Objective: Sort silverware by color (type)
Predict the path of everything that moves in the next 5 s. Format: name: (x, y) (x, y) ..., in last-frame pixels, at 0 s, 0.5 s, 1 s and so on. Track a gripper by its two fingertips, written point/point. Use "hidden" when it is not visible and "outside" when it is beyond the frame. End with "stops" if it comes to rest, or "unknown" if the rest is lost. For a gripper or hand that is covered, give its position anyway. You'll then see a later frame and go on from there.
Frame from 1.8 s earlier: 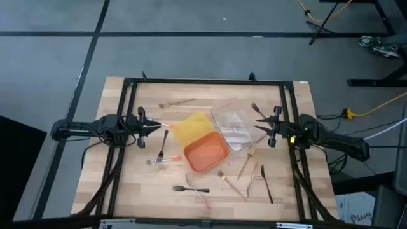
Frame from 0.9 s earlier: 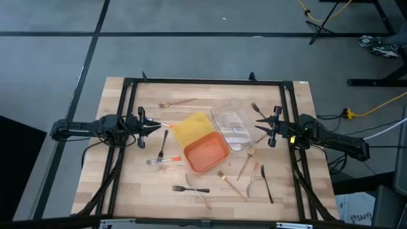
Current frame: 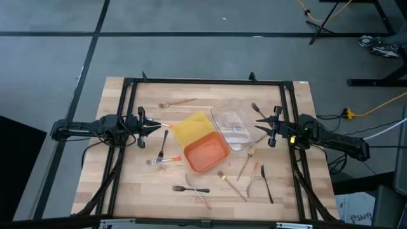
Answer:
robot's right gripper: (255, 126)/(255, 121) (255, 126)/(255, 122) (260, 116)/(259, 114) (275, 101)/(274, 96) (268, 87)/(273, 84) (263, 81)/(270, 78) (263, 90)/(270, 88) (261, 101)/(267, 99) (262, 106)/(268, 103) (261, 109)/(267, 107) (261, 112)/(266, 110)

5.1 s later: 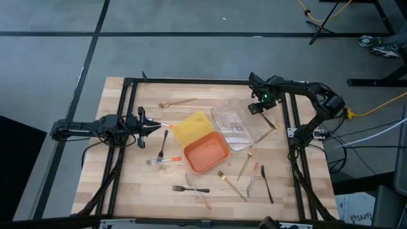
black fork: (263, 115) (263, 115) (263, 115) (263, 115) (263, 115) (263, 115) (263, 114) (262, 113) (262, 107) (260, 102) (251, 110)
robot's right gripper: (260, 113)/(266, 110) (260, 115)/(266, 112) (261, 114)/(264, 113) (261, 114)/(264, 113) (261, 115)/(264, 113) (261, 114)/(263, 113) (261, 115)/(262, 114) (262, 114)/(262, 114) (264, 110)/(264, 110) (256, 95)/(256, 95) (240, 104)/(240, 104)

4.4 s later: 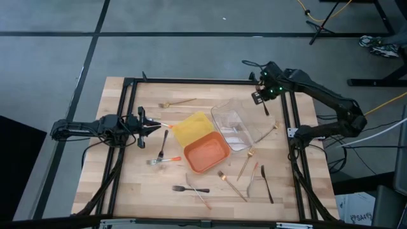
black fork: (262, 100) (253, 109) (244, 118) (236, 125) stops
robot's left gripper: (161, 125)/(161, 126) (161, 125)/(161, 126) (161, 125)/(161, 127) (161, 125)/(161, 127) (161, 125)/(161, 127) (161, 125)/(161, 127) (161, 125)/(161, 127) (161, 125)/(161, 126) (155, 111)/(155, 112) (164, 112)/(164, 113) (163, 128)/(163, 130)
robot's right gripper: (260, 98)/(260, 98) (241, 100)/(241, 100) (237, 118)/(237, 118) (235, 124)/(235, 124) (233, 126)/(233, 126) (232, 125)/(233, 124) (232, 125)/(233, 123) (234, 122)/(235, 120) (236, 109)/(237, 106) (245, 101)/(247, 98) (250, 101)/(252, 99)

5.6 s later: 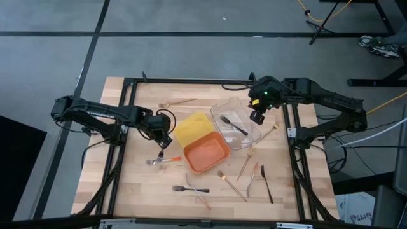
black fork: (163, 146) (163, 146) (163, 146) (163, 146) (163, 146) (163, 146) (162, 146) (157, 143) (162, 138) (177, 129) (184, 123)
robot's left gripper: (164, 137)/(165, 138) (163, 139)/(165, 141) (161, 143)/(163, 144) (162, 143)/(165, 144) (162, 146)/(165, 149) (163, 148)/(164, 149) (159, 147)/(159, 147) (156, 144)/(156, 144) (164, 136)/(164, 136) (187, 124)/(187, 124) (189, 124)/(189, 124)
robot's right gripper: (249, 106)/(250, 103) (249, 106)/(250, 103) (249, 106)/(250, 103) (249, 106)/(250, 104) (249, 106)/(250, 104) (249, 106)/(250, 104) (249, 106)/(250, 103) (249, 106)/(250, 103) (248, 106)/(249, 103) (224, 98)/(225, 96) (206, 104)/(207, 103)

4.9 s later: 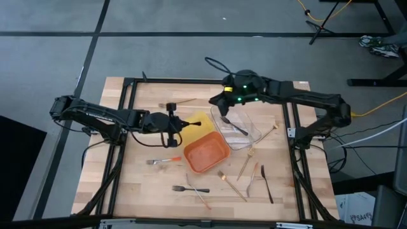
black fork: (184, 123) (186, 123) (186, 123) (186, 129) (188, 134) stops
robot's left gripper: (189, 124)/(189, 124) (188, 123)/(188, 123) (188, 122)/(188, 122) (188, 131)/(188, 131) (189, 134)/(189, 134) (190, 133)/(190, 133) stops
robot's right gripper: (209, 102)/(210, 101) (198, 121)/(199, 120) (195, 131)/(196, 130) (195, 129)/(197, 129) (193, 134)/(194, 134) (195, 133)/(197, 132) (195, 138)/(197, 137) stops

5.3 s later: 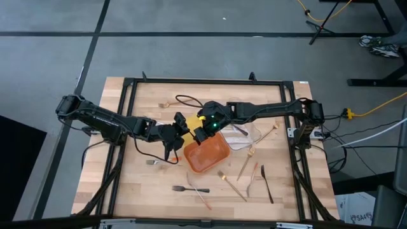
black fork: (188, 131) (188, 131) (188, 132) (187, 123) (197, 111) (216, 112) (237, 118) (236, 123) (234, 124) (236, 122) (239, 120)
robot's left gripper: (190, 130)/(190, 130) (190, 130)/(190, 130) (190, 130)/(189, 131) (188, 129)/(187, 130) (180, 118)/(180, 120) (175, 119)/(175, 121) stops
robot's right gripper: (194, 139)/(195, 138) (195, 139)/(195, 139) (195, 138)/(195, 138) (196, 130)/(196, 130) (205, 116)/(205, 116) (229, 115)/(229, 115) (245, 119)/(245, 119) (239, 125)/(239, 125) (237, 126)/(237, 126) (243, 128)/(243, 128) (243, 126)/(243, 126)

